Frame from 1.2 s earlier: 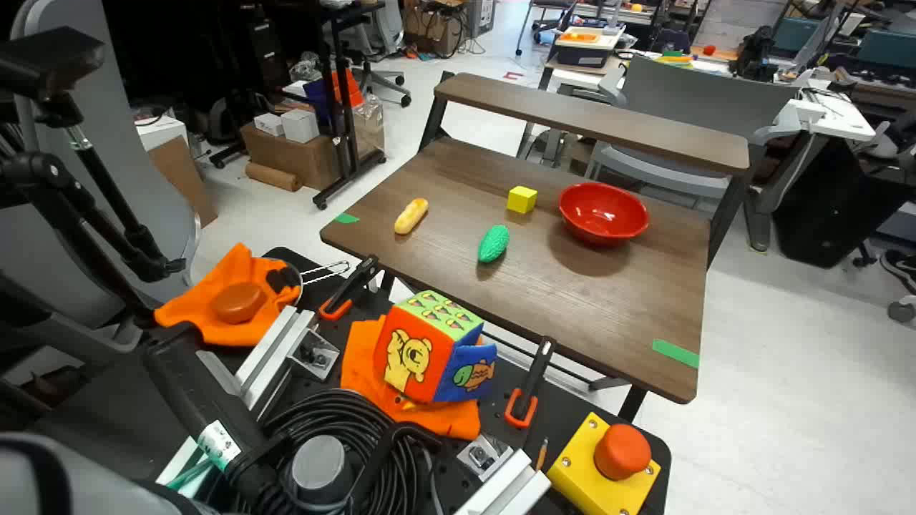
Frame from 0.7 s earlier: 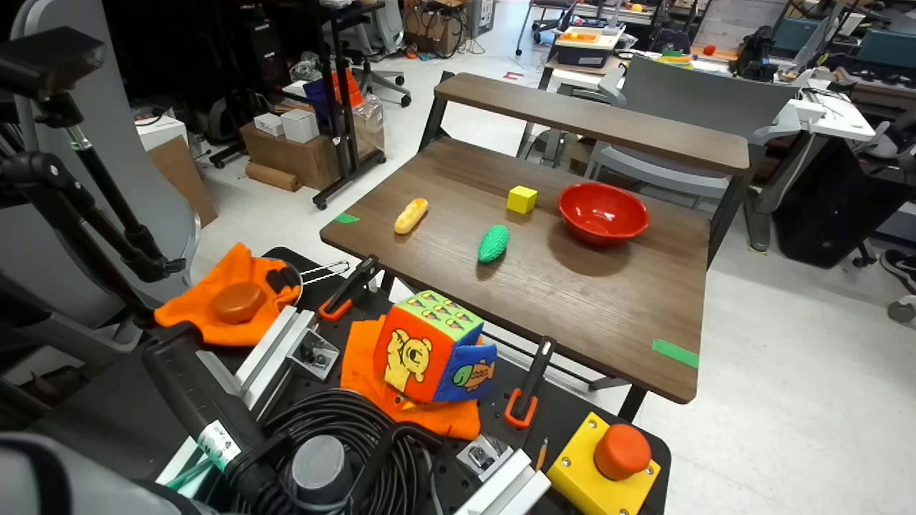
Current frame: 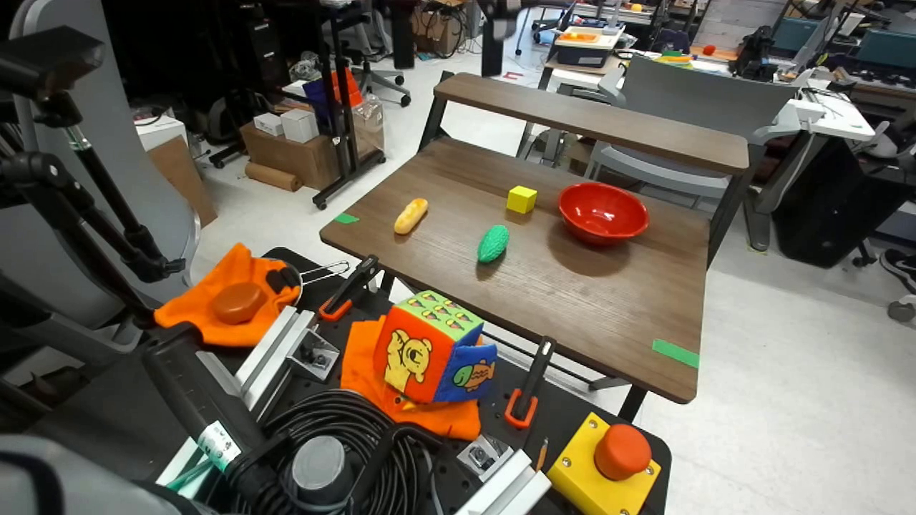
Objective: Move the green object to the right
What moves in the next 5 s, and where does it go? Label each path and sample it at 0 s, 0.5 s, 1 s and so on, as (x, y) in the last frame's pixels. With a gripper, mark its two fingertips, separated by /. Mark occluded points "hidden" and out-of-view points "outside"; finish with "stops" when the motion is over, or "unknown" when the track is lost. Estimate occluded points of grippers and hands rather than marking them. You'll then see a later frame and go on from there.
green bumpy toy gourd: (492, 243) (492, 243) (492, 243) (492, 243) (497, 239) (510, 229) (570, 238) (654, 271) (637, 291) (602, 295) (598, 306)
gripper: (492, 73)/(411, 67) (526, 164)/(474, 147) (507, 211)/(471, 193) (504, 242)/(473, 228) (501, 254)/(480, 245) (499, 243)/(482, 238) (581, 250)/(552, 248) (695, 287)/(656, 290) (649, 310)/(616, 307) (616, 313)/(589, 305) (630, 315)/(582, 301)

